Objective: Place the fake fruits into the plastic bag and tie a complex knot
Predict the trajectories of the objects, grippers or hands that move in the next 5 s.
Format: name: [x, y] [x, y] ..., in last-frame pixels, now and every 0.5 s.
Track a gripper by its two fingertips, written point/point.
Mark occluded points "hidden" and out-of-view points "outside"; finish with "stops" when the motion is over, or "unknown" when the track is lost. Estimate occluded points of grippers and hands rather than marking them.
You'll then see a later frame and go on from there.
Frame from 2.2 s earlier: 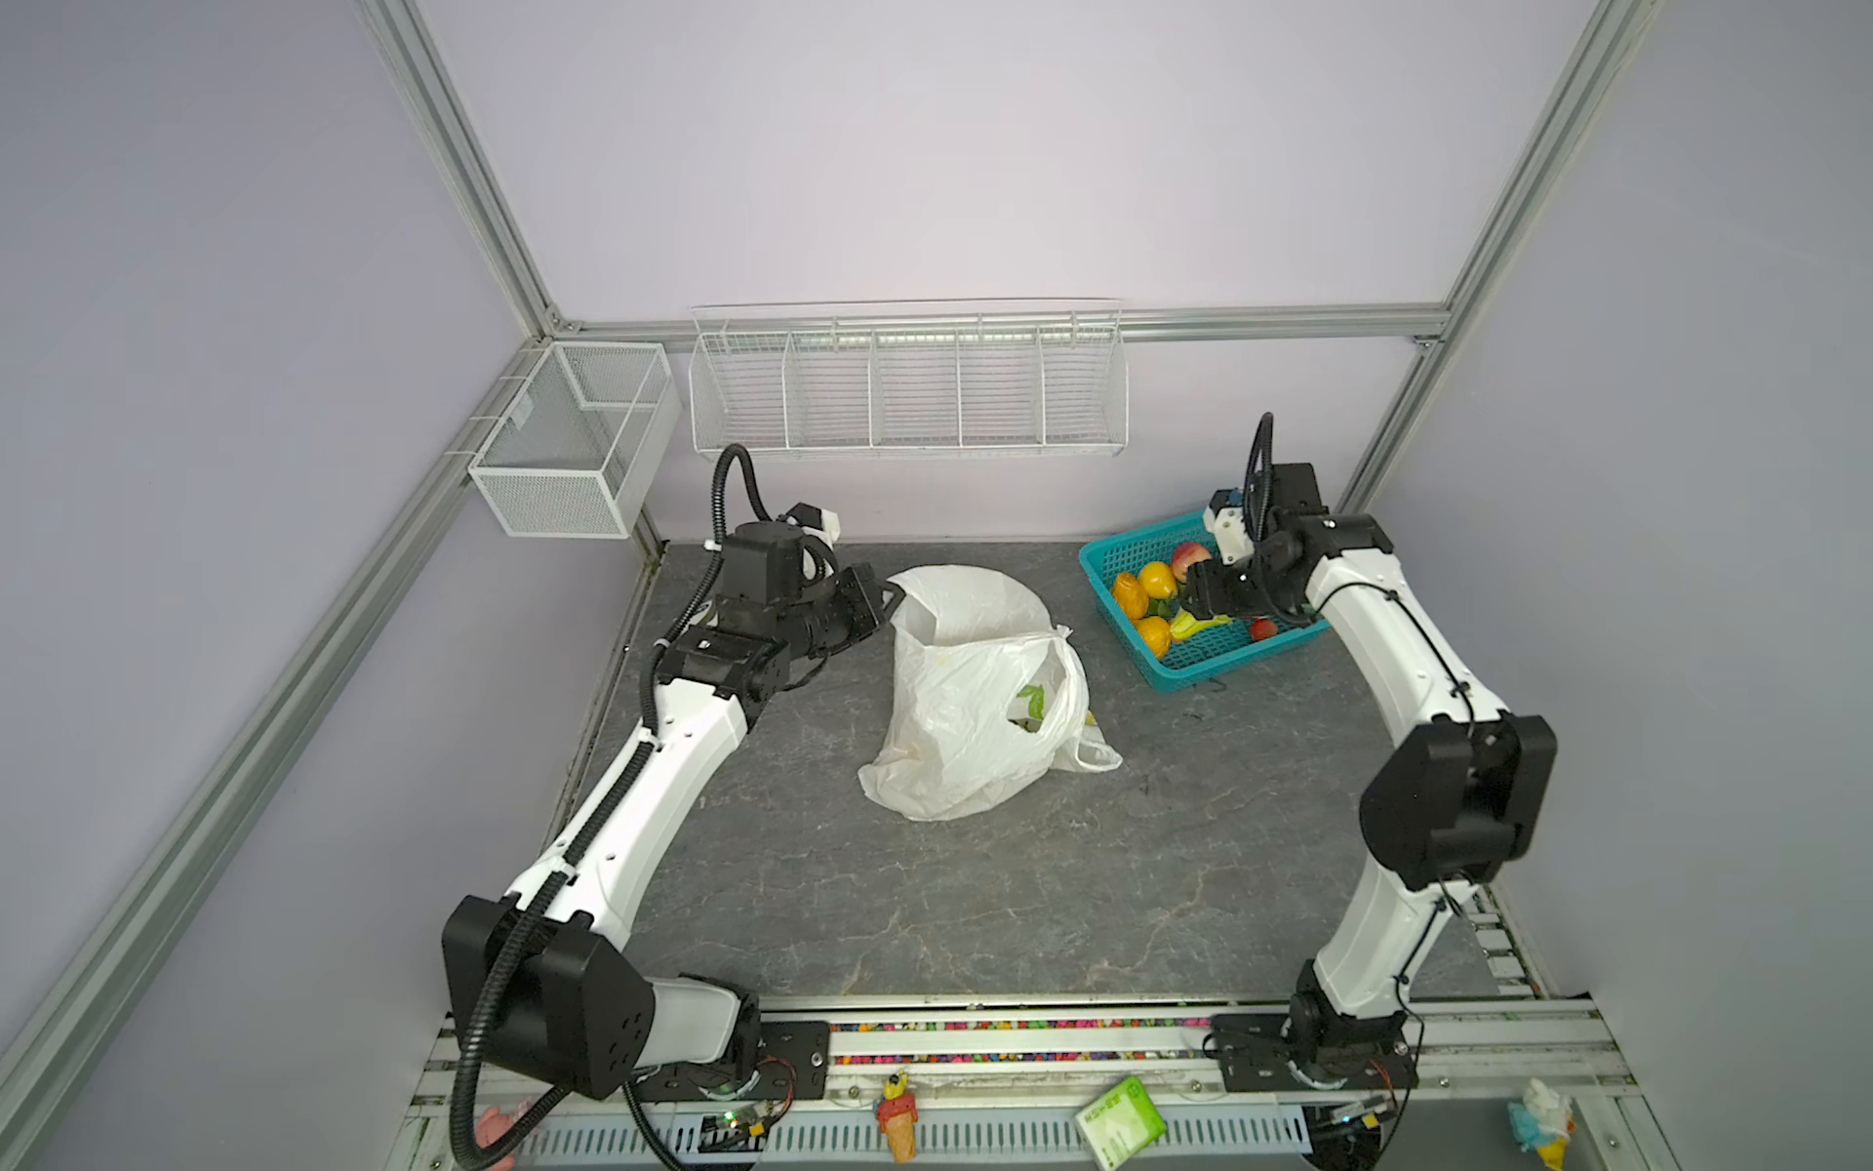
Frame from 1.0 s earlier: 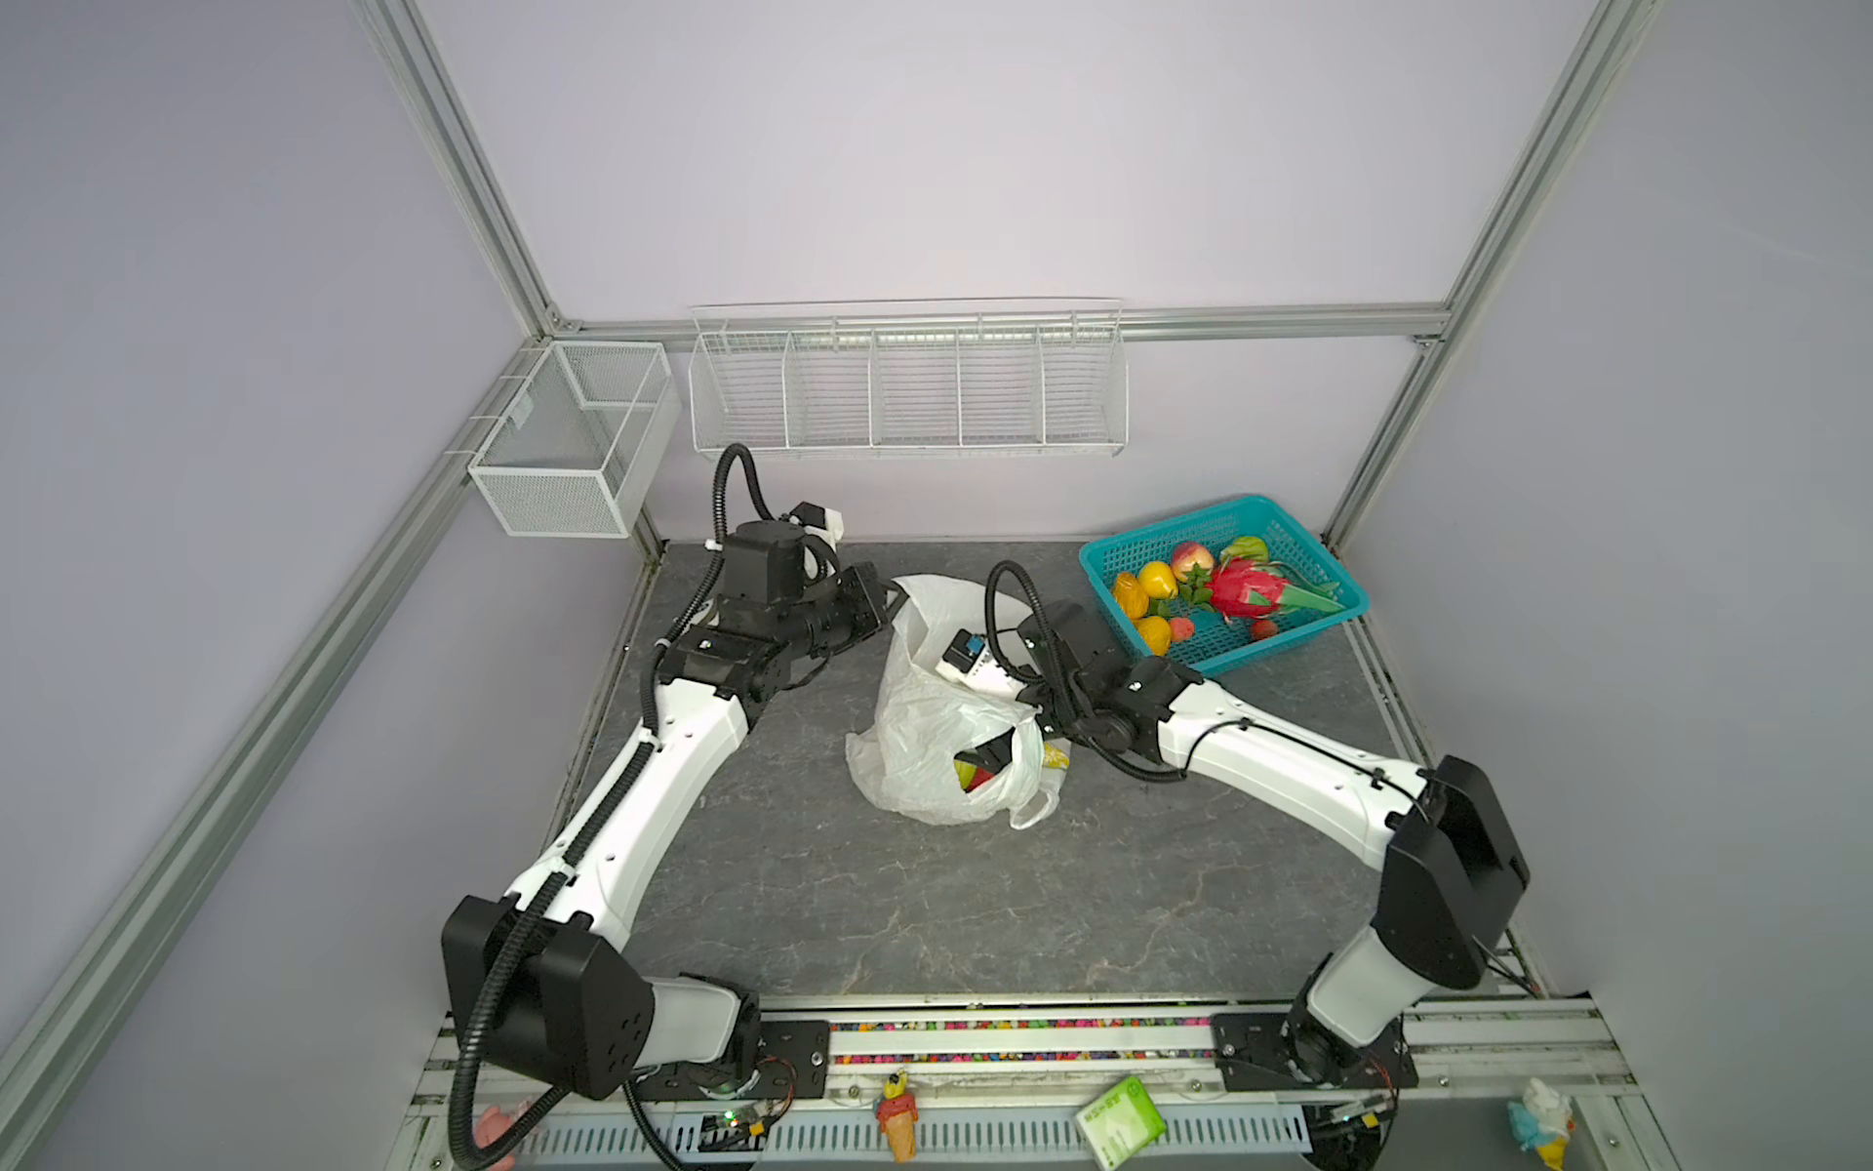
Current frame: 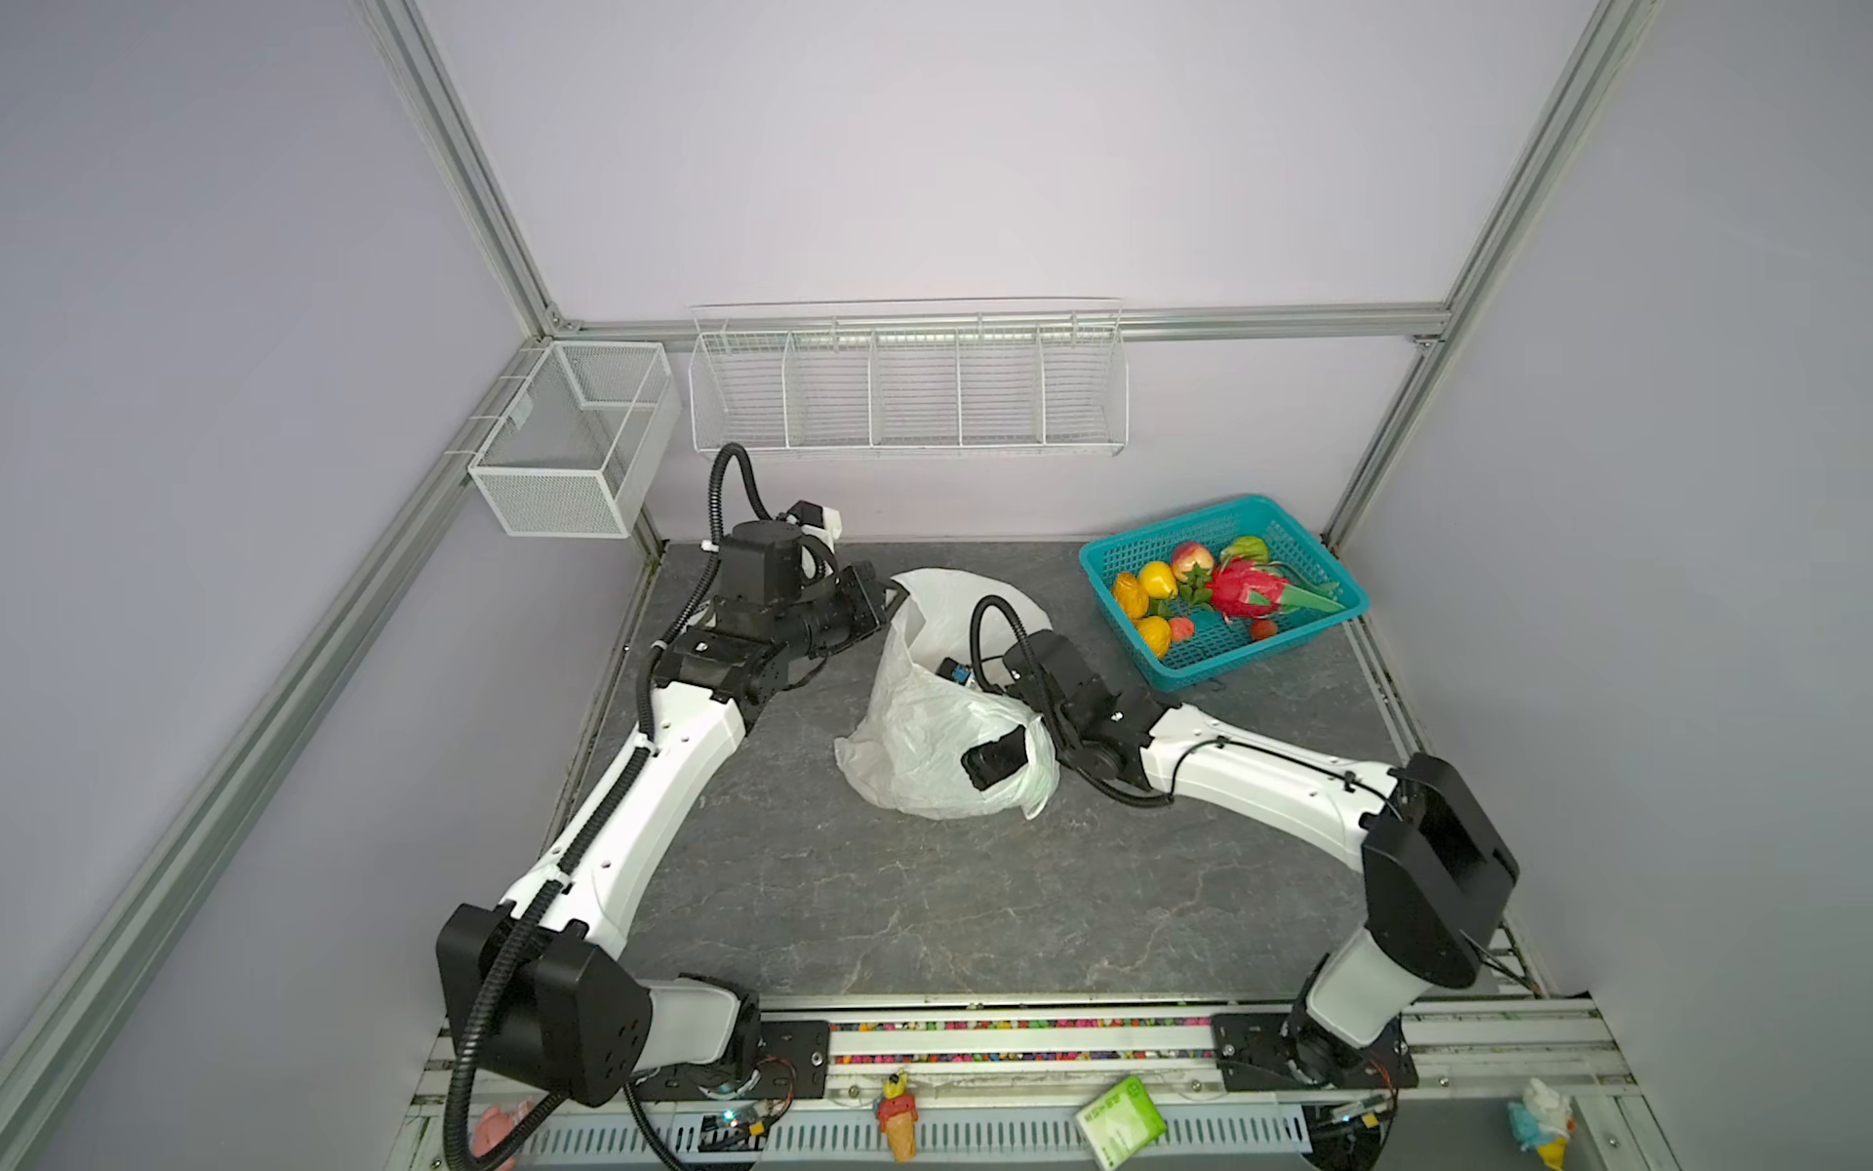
right gripper: [948, 752]/[972, 790] [974, 725]/[999, 765] [999, 699]/[1025, 739] [1037, 663]/[1063, 702] [1108, 624]/[1125, 663] [1176, 577]/[1182, 615] [1162, 597]/[1179, 629] [1162, 612]/[1179, 644] [1165, 612]/[1182, 641] [1165, 610]/[1180, 639] [1186, 588]/[1199, 621]

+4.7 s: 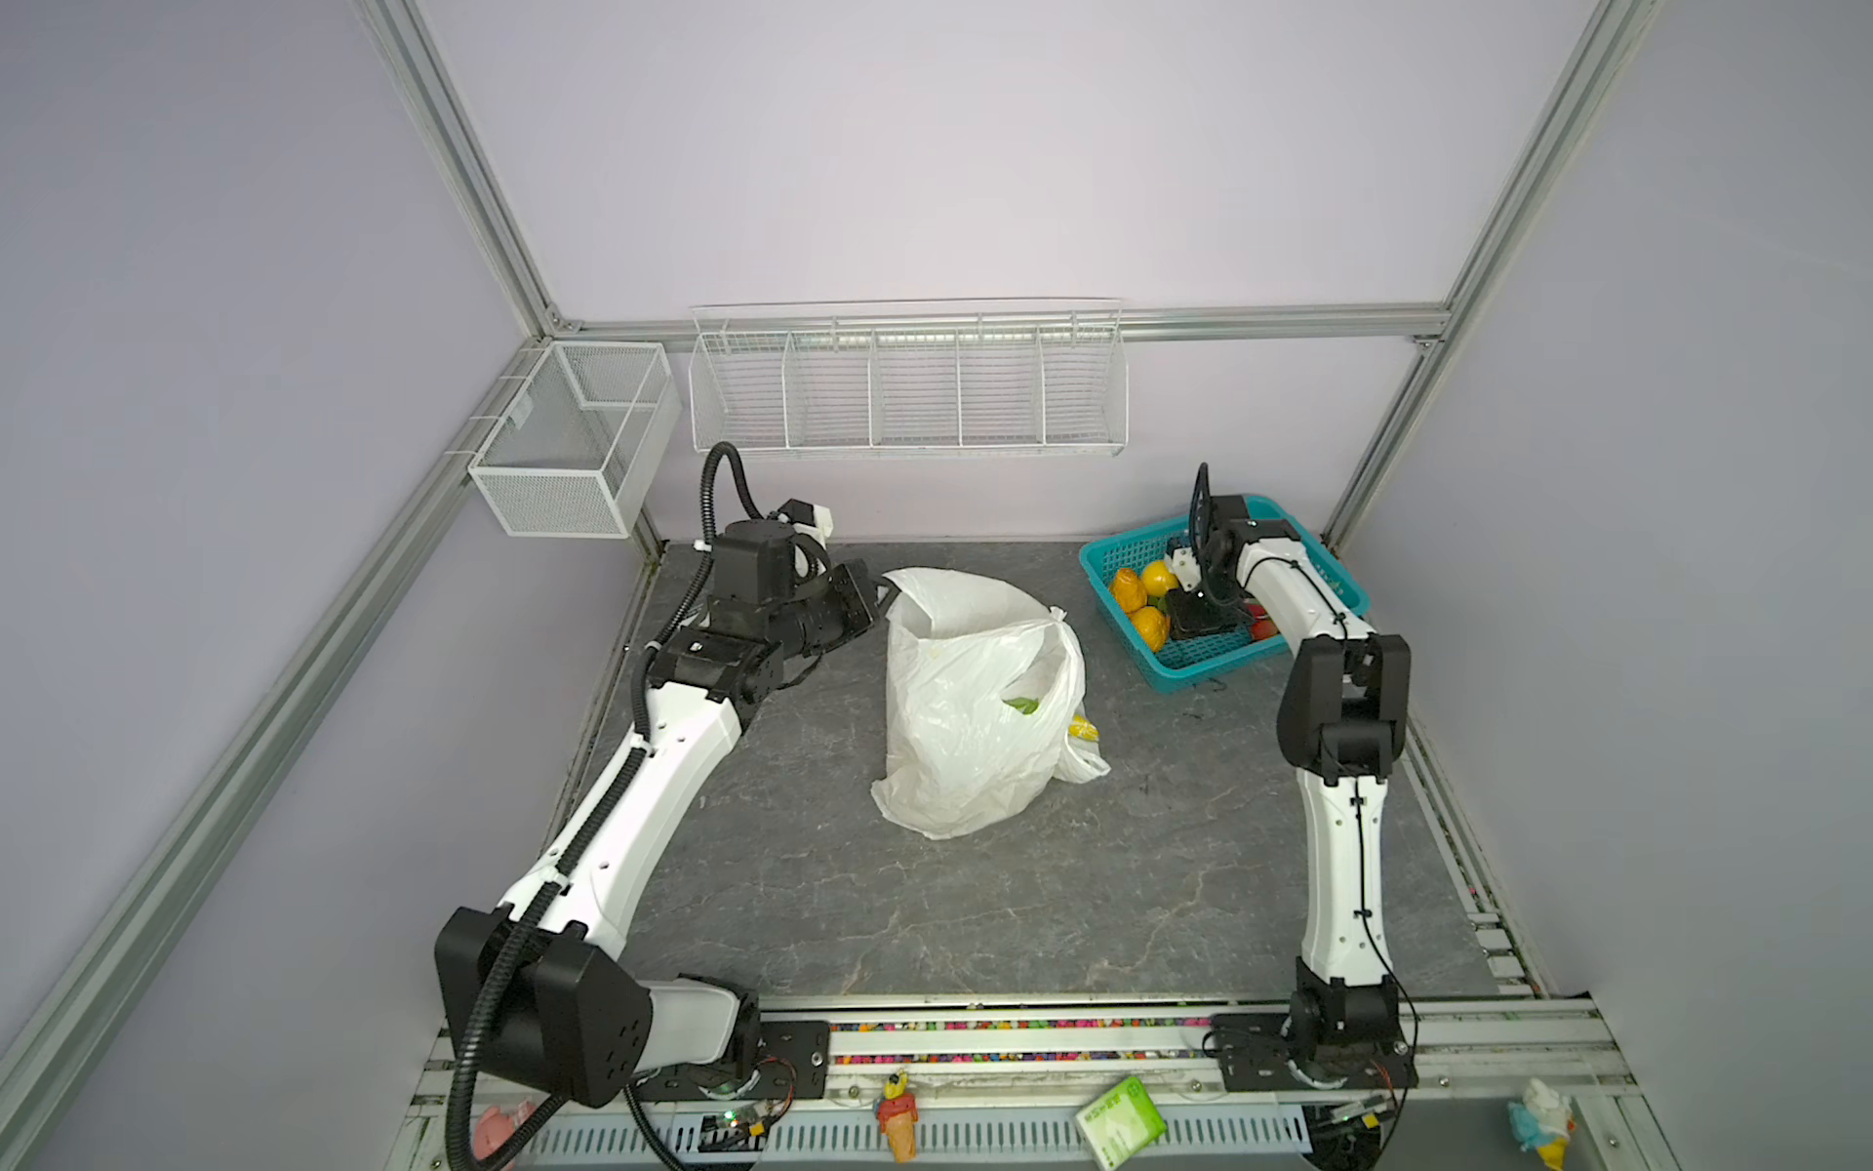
small red-orange fake peach: hidden [1197, 635] [1200, 638] [1200, 641] hidden hidden [1130, 624] [1051, 650] hidden hidden hidden
right gripper: [1165, 609]/[1179, 638] [1200, 574]/[1212, 609] [1179, 597]/[1197, 624] [1177, 619]/[1202, 646] [1176, 627]/[1198, 648] [1163, 626]/[1179, 645] [1130, 617]/[1142, 640] [1024, 667]/[1037, 691] [973, 733]/[987, 757] [958, 751]/[973, 775] [962, 752]/[983, 783]

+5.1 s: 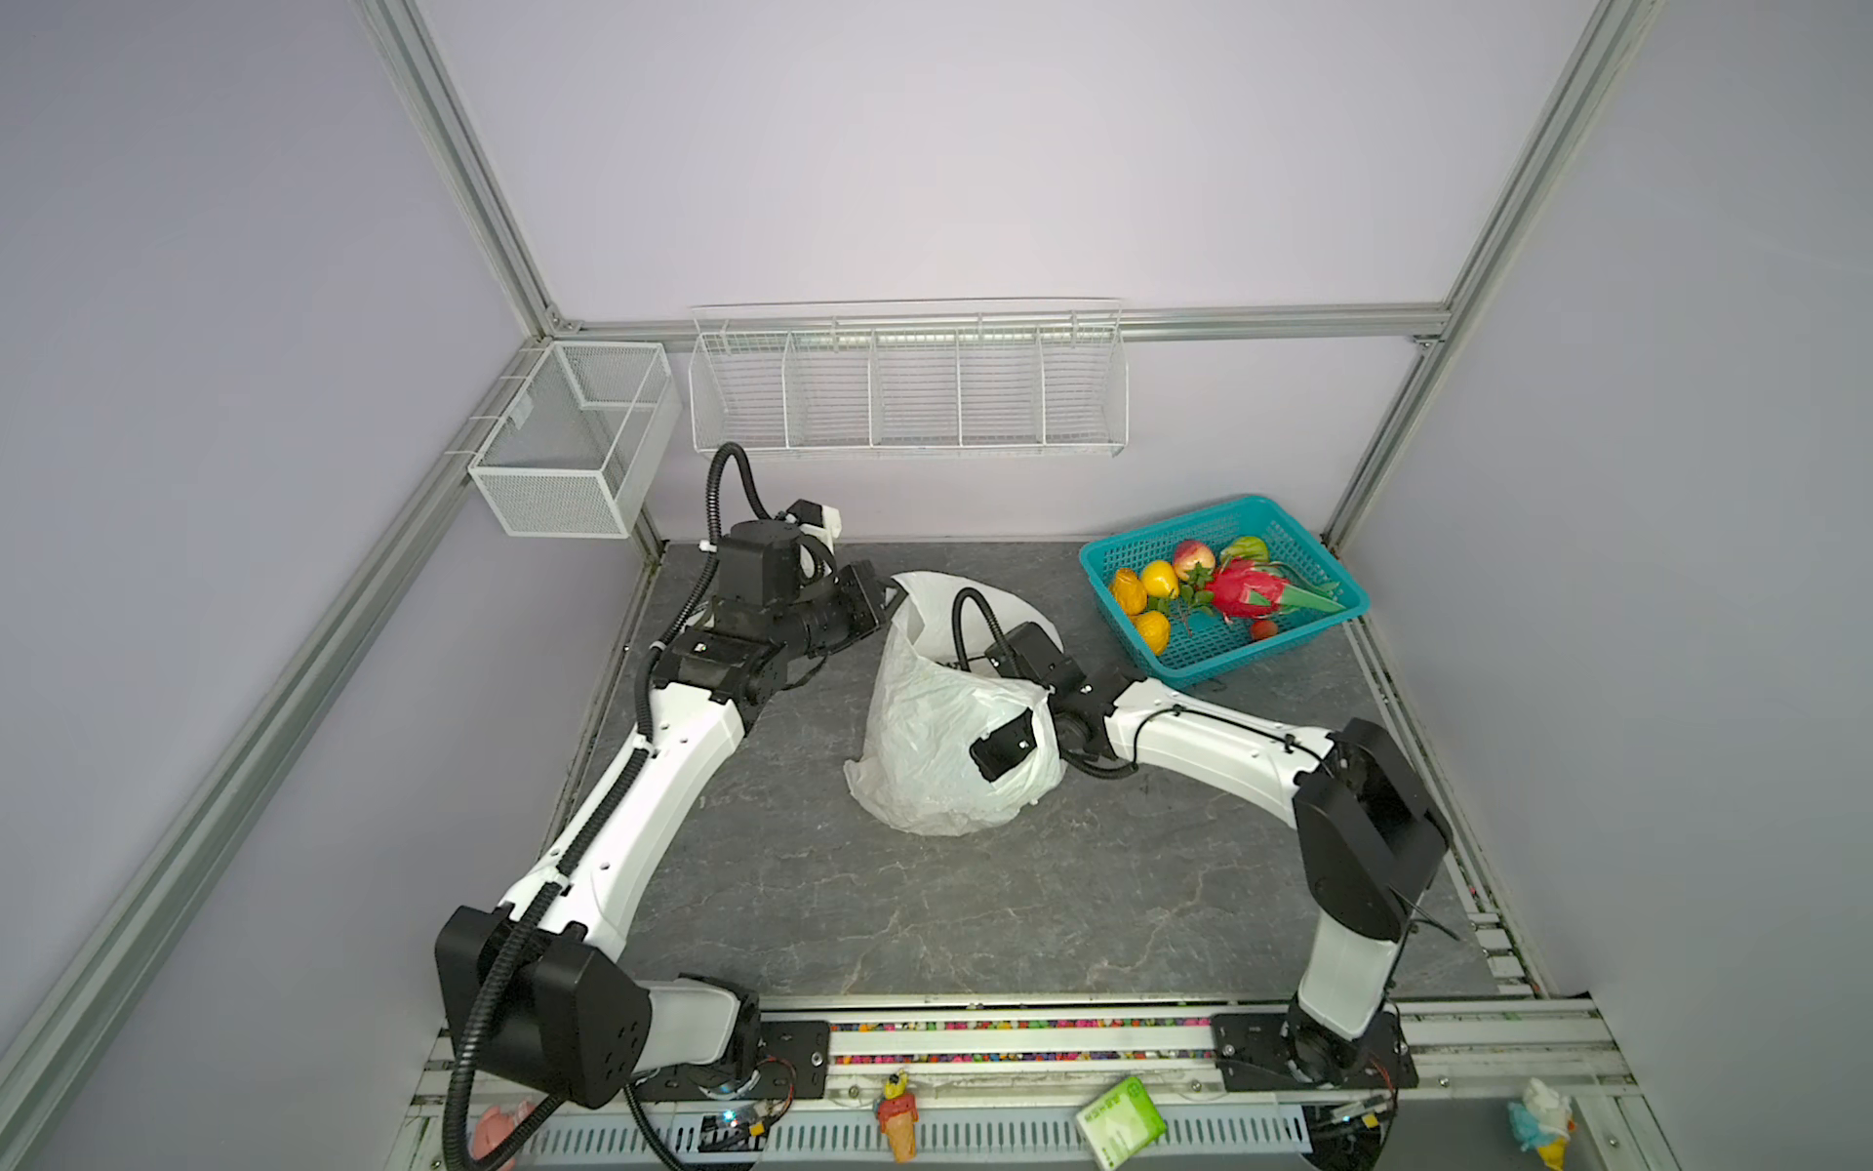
orange fake mango: [1127, 591] [1127, 591] [1127, 591] hidden [1127, 591] [1127, 591] [1130, 597] [1131, 599] [1119, 612] [1052, 670] [985, 729]
right gripper: [963, 752]/[986, 785] [981, 727]/[1003, 761] [1011, 685]/[1033, 725] [1030, 656]/[1054, 700] [1165, 600]/[1174, 638] [1135, 571]/[1144, 606] [1112, 571]/[1135, 597] [1117, 577]/[1140, 599] [1108, 595]/[1131, 613] [1045, 656]/[1067, 678] [981, 717]/[1002, 742]

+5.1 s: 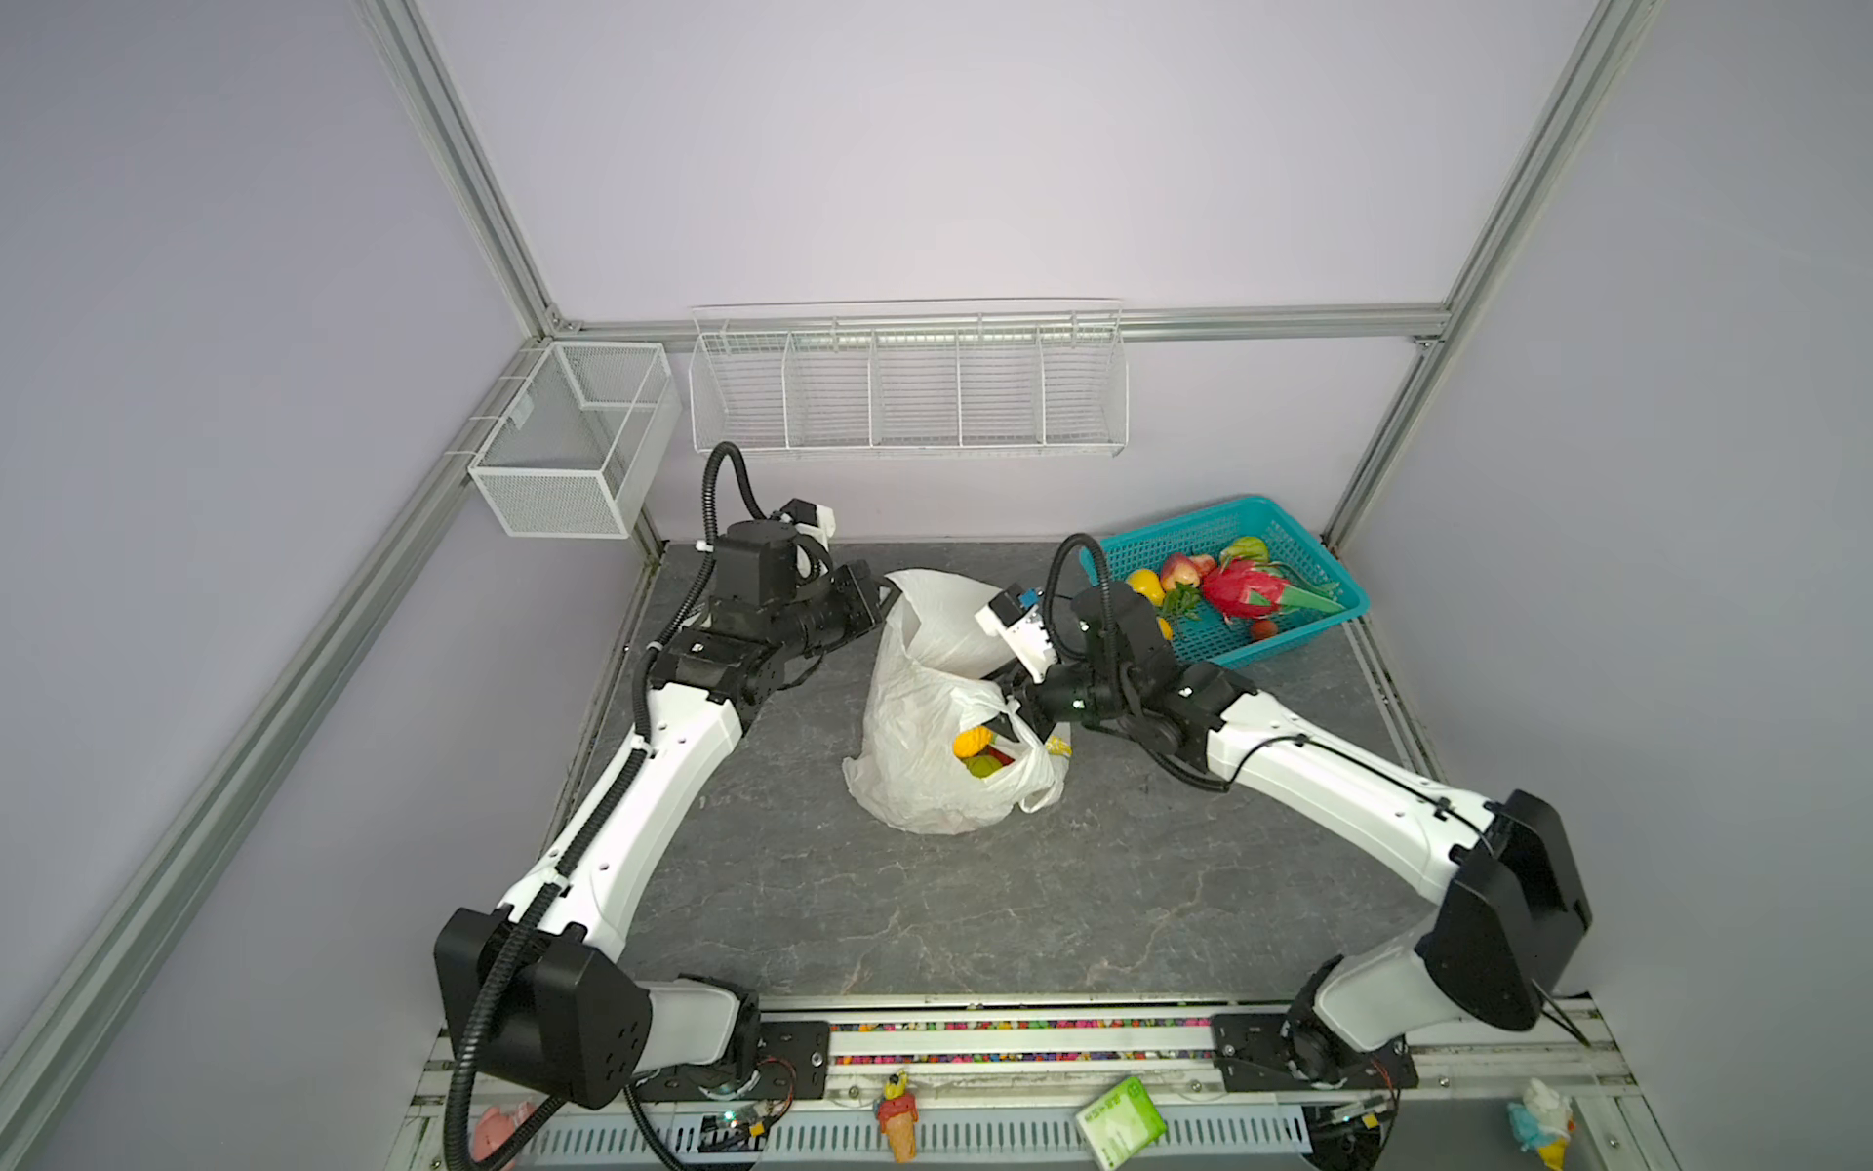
yellow-green fake banana: hidden hidden hidden hidden hidden hidden [989, 790] hidden [945, 783] stops
orange fake mango: [972, 741] hidden hidden [951, 735] hidden hidden hidden hidden [945, 713] [940, 737] [934, 749]
left gripper: [898, 588]/[898, 594] [898, 591]/[898, 596] [898, 588]/[898, 594] [919, 553]/[919, 561] [947, 607]/[948, 616] [978, 720]/[982, 731] [1009, 806]/[1015, 818] [1028, 781]/[1031, 793] [913, 733]/[916, 742] [907, 747]/[910, 755] [893, 744]/[896, 753]
right gripper: [969, 729]/[989, 755] [959, 747]/[979, 775] [972, 732]/[998, 764] [978, 757]/[998, 795] [983, 749]/[1003, 790] [986, 720]/[1012, 759] [992, 698]/[1021, 736] [1007, 705]/[1034, 744] [1002, 739]/[1046, 785] [944, 745]/[986, 778] [930, 731]/[959, 758]

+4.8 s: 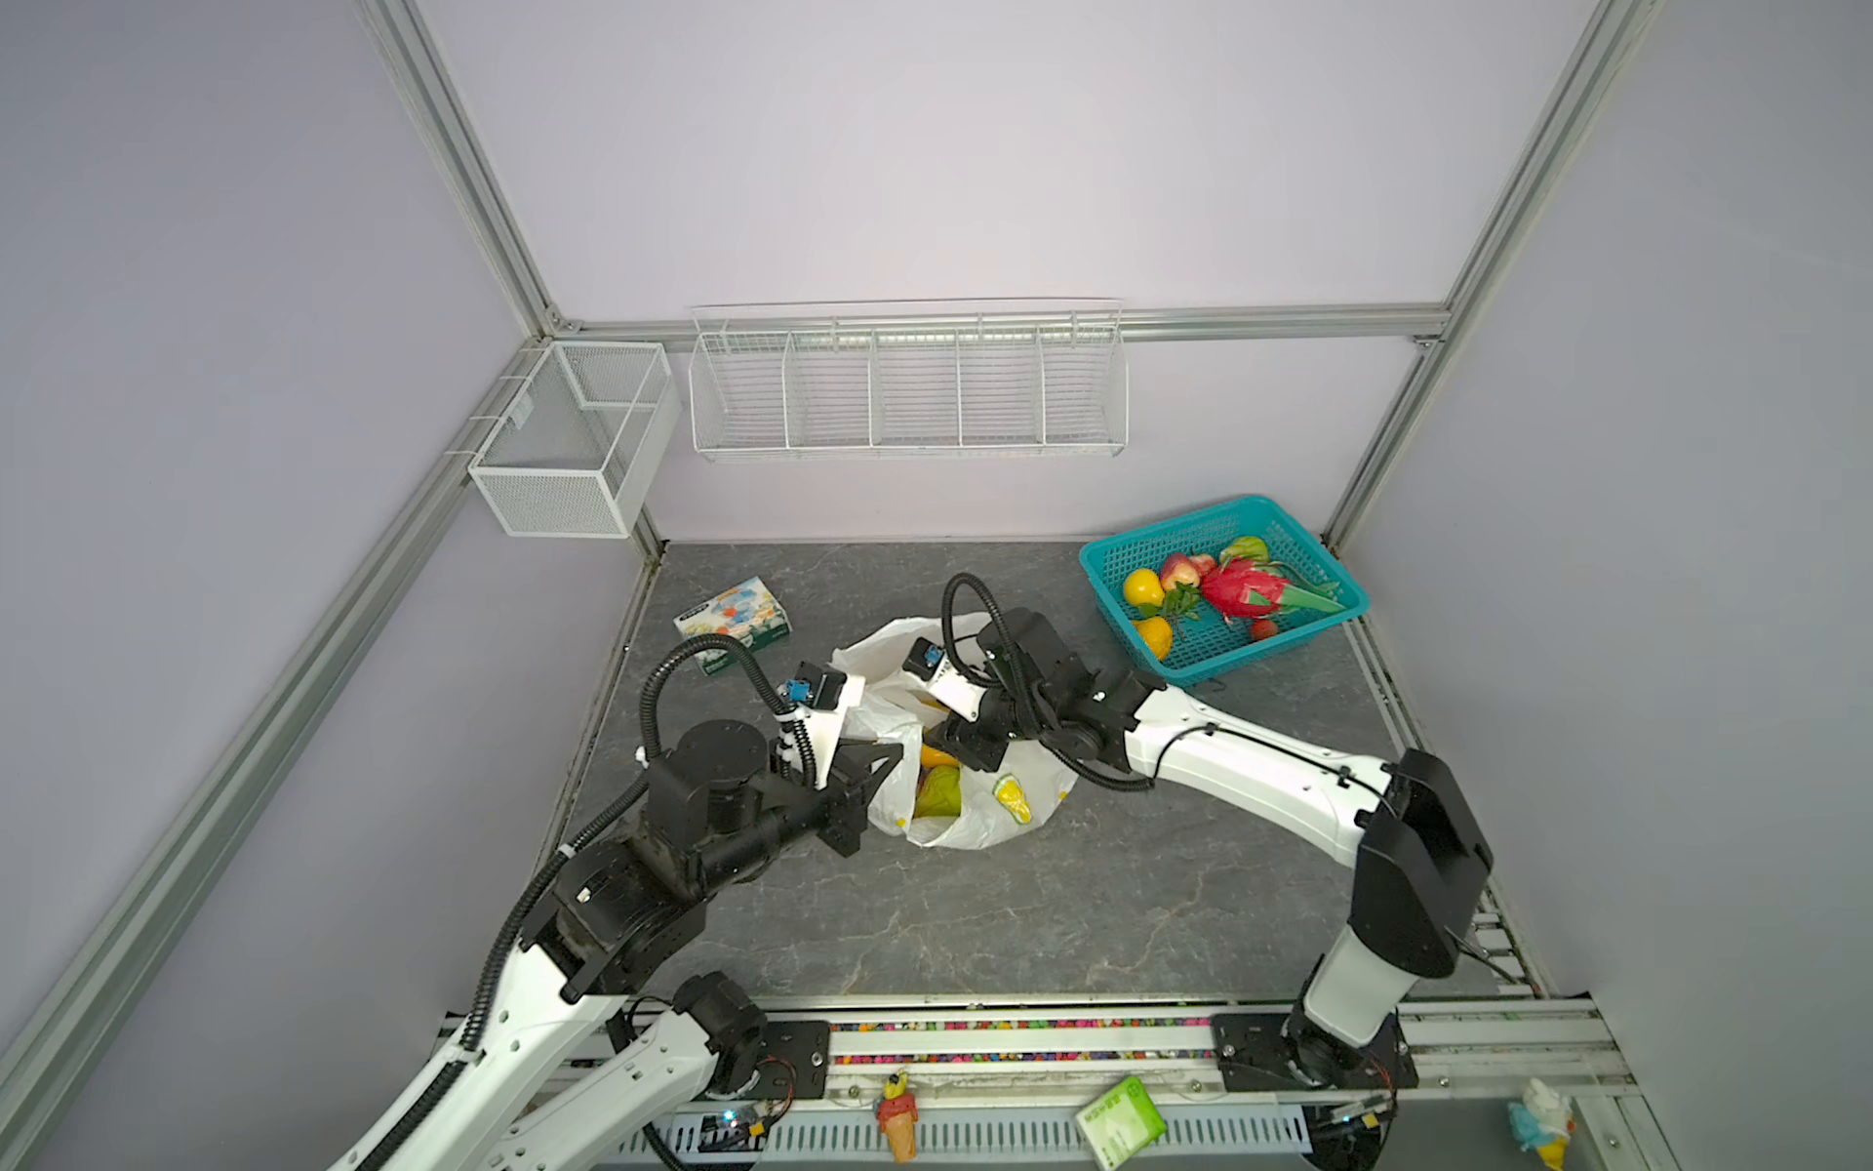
white plastic bag with lemon print: [957, 735] [951, 735] [959, 702] [999, 740] [1021, 730] [1027, 717] [1018, 714] stops
orange fake mango: [936, 752] [931, 744] [944, 730] hidden hidden hidden [1001, 735] [1001, 732] hidden hidden hidden
left gripper: [898, 747]/[901, 755] [884, 741]/[887, 749] [873, 678]/[876, 686] [840, 585]/[843, 594] [875, 585]/[878, 594] [904, 600]/[907, 609] stops
right gripper: [925, 735]/[963, 767] [936, 726]/[954, 744] [1043, 666]/[1050, 678] [1121, 637]/[1121, 649] [1153, 651]/[1162, 678] [1130, 667]/[1162, 732] [1001, 714]/[1057, 773] [1080, 653]/[1097, 682] [1018, 650]/[1080, 720] [942, 685]/[1004, 732] [916, 682]/[925, 691]

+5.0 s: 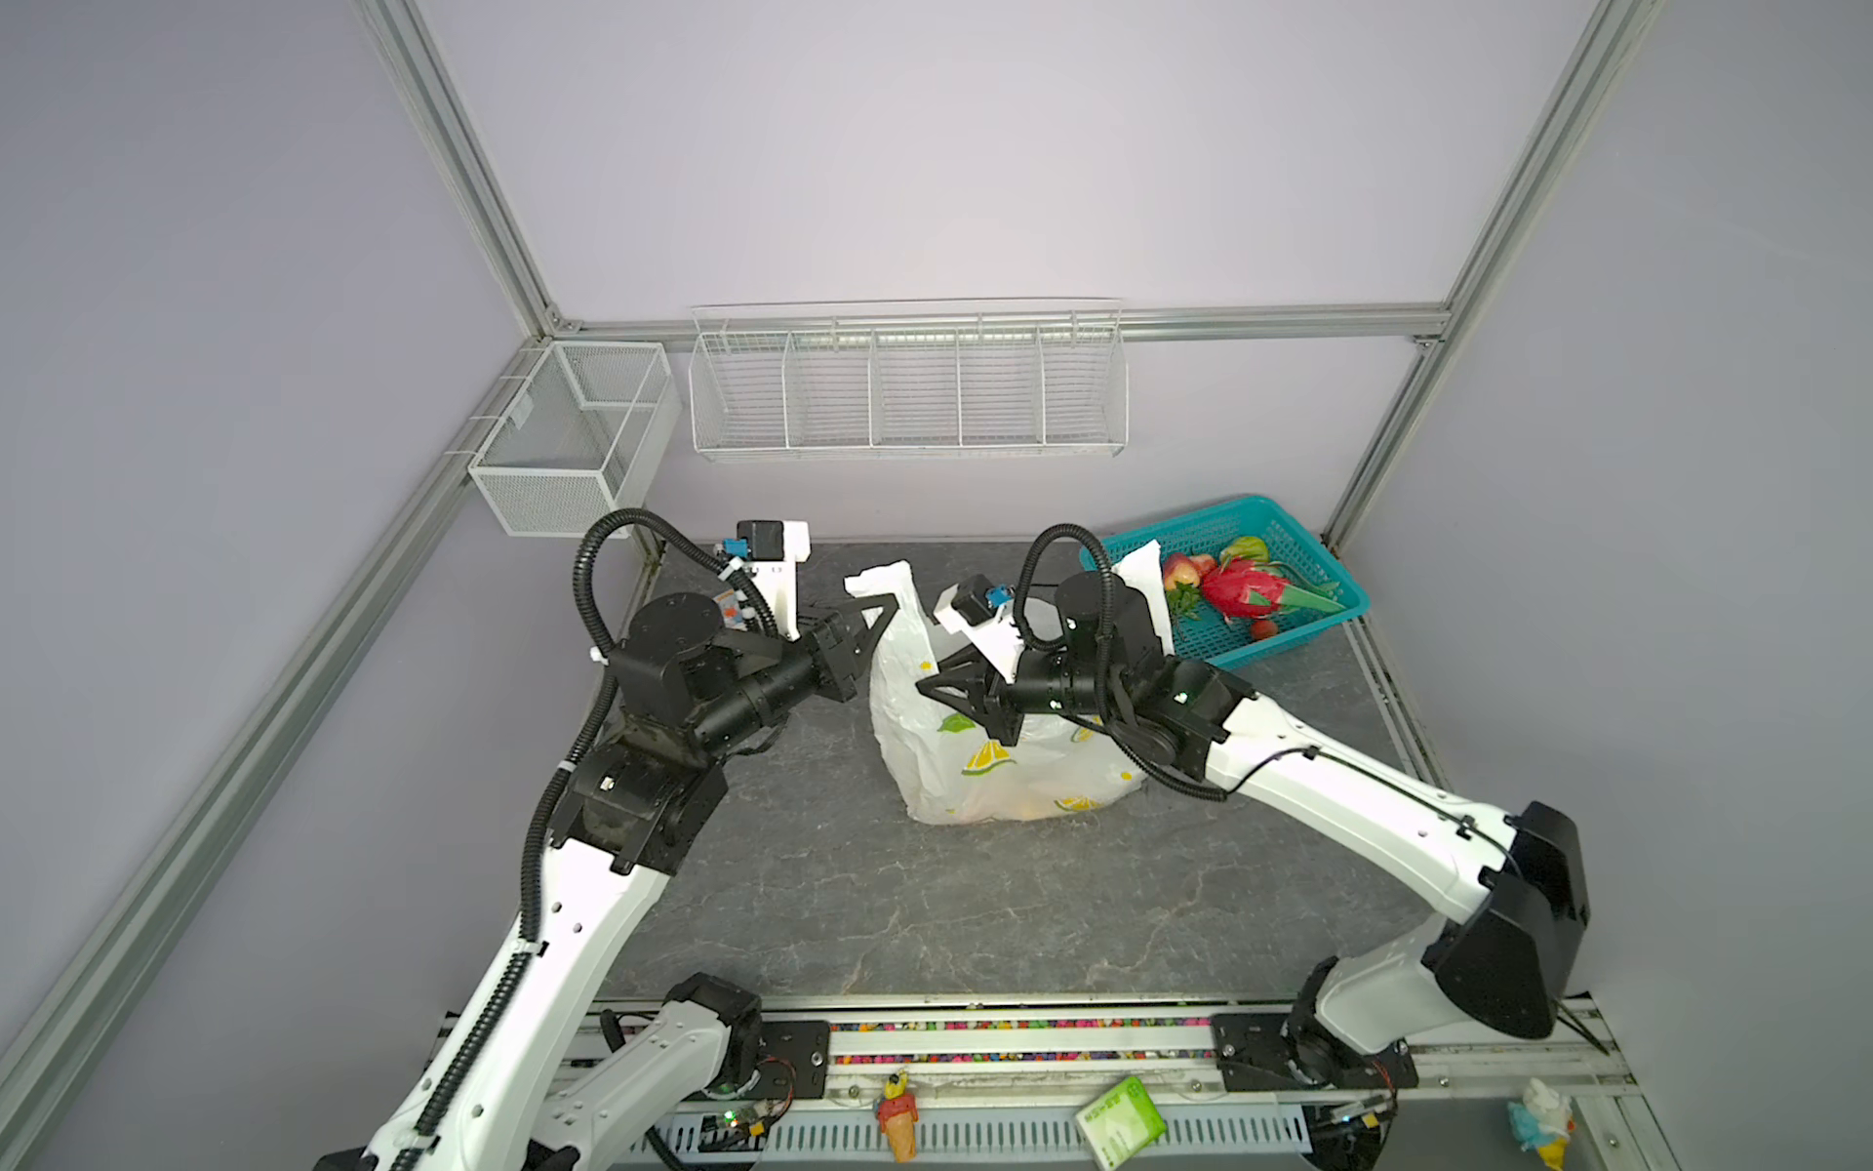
left gripper: [893, 597]/[895, 606] [903, 571]/[913, 590] [914, 544]/[930, 574] [909, 532]/[915, 545] [896, 549]/[898, 557] [893, 555]/[908, 571] [893, 557]/[924, 583] [893, 559]/[939, 595] [897, 566]/[930, 593] [902, 574]/[914, 588] [898, 577]/[901, 585]
right gripper: [916, 682]/[925, 691] [919, 677]/[926, 686] [921, 671]/[927, 680] [924, 668]/[930, 677] [925, 682]/[973, 723] [923, 680]/[967, 718] [920, 673]/[946, 698] [917, 666]/[926, 677] [905, 673]/[925, 701] [892, 684]/[929, 736] [869, 673]/[898, 729]

